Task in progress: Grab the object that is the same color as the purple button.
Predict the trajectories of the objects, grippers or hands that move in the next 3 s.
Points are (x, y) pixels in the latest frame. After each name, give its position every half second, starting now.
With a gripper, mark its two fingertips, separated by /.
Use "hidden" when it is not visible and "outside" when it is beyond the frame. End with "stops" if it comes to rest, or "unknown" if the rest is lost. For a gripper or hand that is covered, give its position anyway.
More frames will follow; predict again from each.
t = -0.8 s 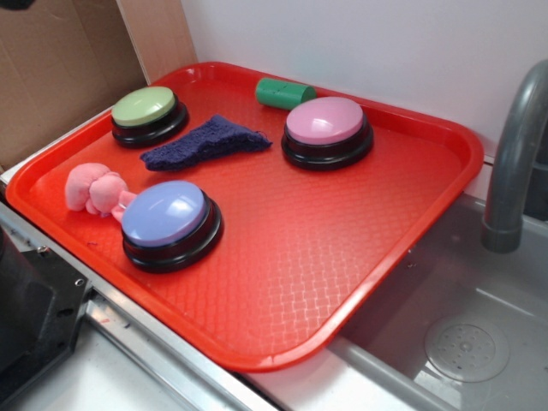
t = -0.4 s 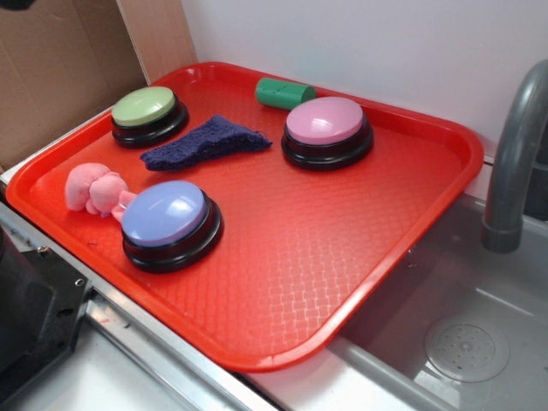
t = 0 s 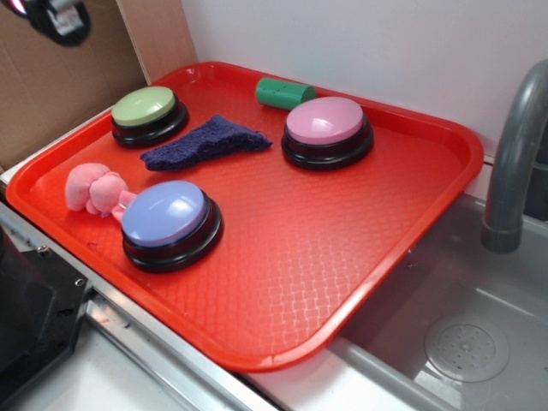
dark purple cloth: (206, 143) (206, 143) (206, 143) (210, 141) (213, 132) (214, 109) (216, 87)
robot's right gripper: (40, 11)/(76, 29) (129, 69)/(171, 86) (156, 135)/(200, 145) (161, 158)/(203, 171) (175, 161)/(199, 170) (172, 156)/(190, 163) (176, 97)/(193, 105)

